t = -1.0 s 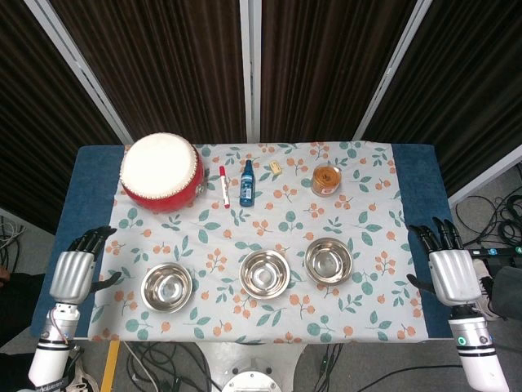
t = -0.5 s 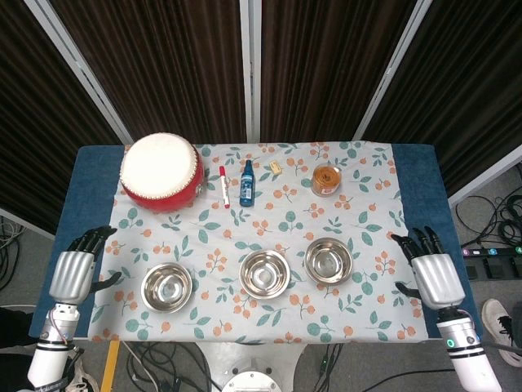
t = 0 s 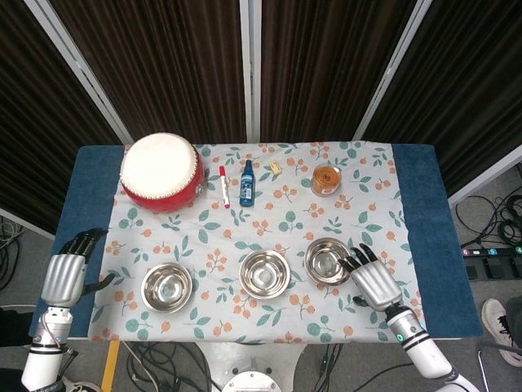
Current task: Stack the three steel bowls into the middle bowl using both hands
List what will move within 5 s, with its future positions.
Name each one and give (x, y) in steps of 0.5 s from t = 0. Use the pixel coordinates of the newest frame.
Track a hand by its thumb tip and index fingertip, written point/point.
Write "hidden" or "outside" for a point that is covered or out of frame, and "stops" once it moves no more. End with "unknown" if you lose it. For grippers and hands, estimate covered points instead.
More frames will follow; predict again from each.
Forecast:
steel bowl: (328, 261) (328, 261) (323, 256) (316, 247) (282, 258) (265, 271) stops
steel bowl: (166, 287) (166, 287) (166, 287) (166, 287) (166, 287) (166, 287) (166, 287) (166, 287) (164, 287) (166, 285) (186, 277)
left robot hand: (113, 275)/(107, 231) (108, 274)/(101, 230) (107, 273)/(99, 229) (108, 272)/(99, 229) (103, 269)/(95, 228) (103, 268)/(95, 227) (137, 300)/(146, 266) (154, 322)/(167, 293) (157, 316)/(169, 293) (160, 309)/(173, 291) (181, 299)/(192, 281)
right robot hand: (354, 299)/(338, 261) (335, 288)/(321, 261) (325, 279)/(313, 261) (319, 274)/(307, 256) (285, 284)/(274, 264) (293, 288)/(262, 252) (325, 261)/(302, 210) (342, 251)/(325, 196) (346, 250)/(331, 194) (351, 249)/(337, 192) (357, 241)/(348, 182)

